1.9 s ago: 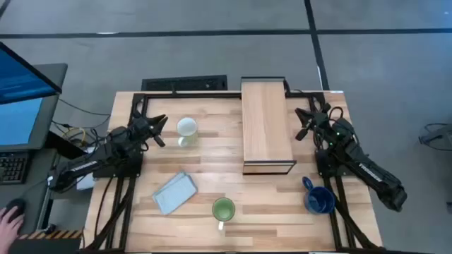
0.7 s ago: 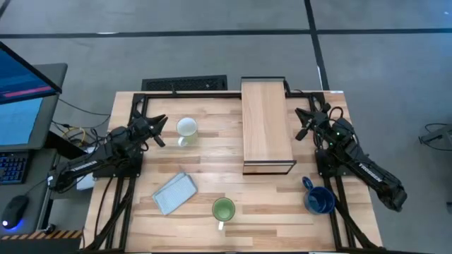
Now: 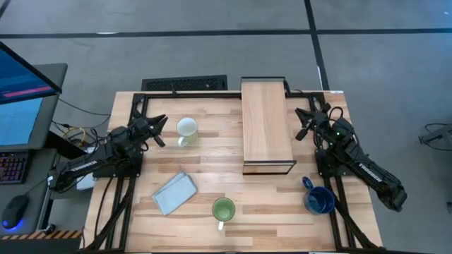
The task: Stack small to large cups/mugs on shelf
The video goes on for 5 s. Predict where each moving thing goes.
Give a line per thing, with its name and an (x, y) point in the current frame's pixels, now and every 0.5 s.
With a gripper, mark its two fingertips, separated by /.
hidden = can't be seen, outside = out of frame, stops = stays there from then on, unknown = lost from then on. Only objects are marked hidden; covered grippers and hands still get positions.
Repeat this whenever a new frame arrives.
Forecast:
robot's left gripper: (166, 115)/(168, 117) (166, 115)/(168, 117) (166, 115)/(168, 117) (166, 115)/(168, 117) (166, 115)/(168, 117) (166, 115)/(168, 117) (166, 115)/(168, 117) (166, 114)/(168, 118) (167, 115)/(173, 126) (166, 118)/(171, 128) (176, 121)/(182, 131)

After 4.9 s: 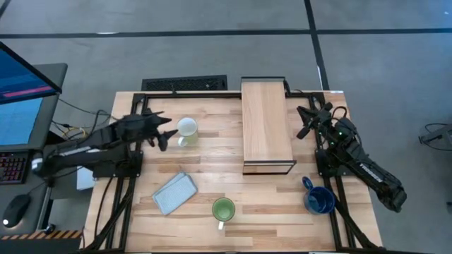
robot's left gripper: (173, 120)/(179, 130) (172, 125)/(180, 133) (174, 136)/(183, 142) (175, 138)/(184, 144) (178, 135)/(186, 143) (179, 133)/(187, 141) stops

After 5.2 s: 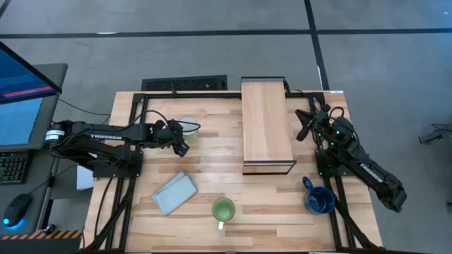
pale green mug with white interior: (189, 131) (190, 131) (194, 128) (203, 118) (218, 107) (237, 97) (249, 92) (253, 88) (258, 84) (260, 90) (258, 90)
robot's left gripper: (180, 134)/(184, 138) (181, 135)/(182, 137) (184, 133)/(186, 134) (193, 119)/(194, 121) (205, 108)/(205, 110) (227, 99)/(227, 101) (238, 88)/(238, 90) (237, 80)/(237, 82) (246, 82)/(246, 84) (248, 88)/(249, 89) (247, 87)/(247, 89)

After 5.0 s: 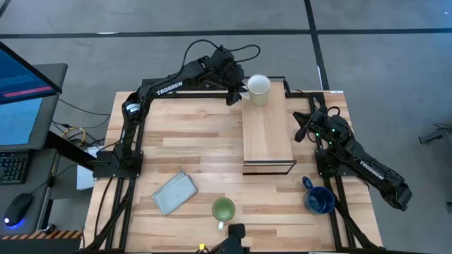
robot's left gripper: (247, 87)/(247, 89) (247, 87)/(247, 89) (248, 85)/(248, 88) (248, 85)/(248, 87) (247, 86)/(247, 88) (246, 83)/(246, 86) (246, 83)/(246, 86) (247, 83)/(247, 89) (248, 81)/(249, 87) (250, 79)/(250, 85) (249, 75)/(251, 81)

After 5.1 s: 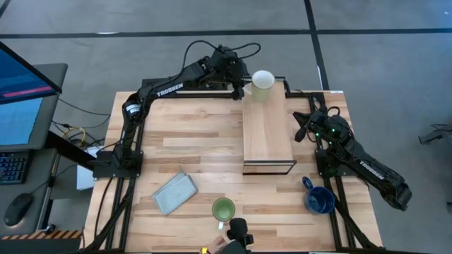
robot's left gripper: (249, 74)/(251, 81) (251, 74)/(252, 80) (253, 75)/(254, 82) (249, 74)/(251, 80) (253, 76)/(254, 82) (251, 64)/(253, 71) (229, 57)/(230, 65) (206, 80)/(208, 87) (211, 119)/(211, 126) (207, 148)/(209, 155) (212, 176)/(215, 183)

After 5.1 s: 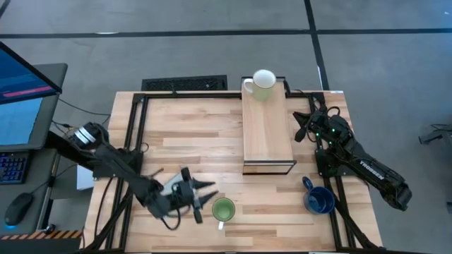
robot's left gripper: (216, 183)/(218, 190) (222, 199)/(227, 206) (224, 206)/(228, 213) (218, 204)/(222, 210) (222, 199)/(226, 205) (222, 201)/(226, 207) (215, 212)/(219, 217) (211, 228)/(212, 230) (210, 230)/(211, 231) (210, 225)/(215, 230) (211, 222)/(219, 227)

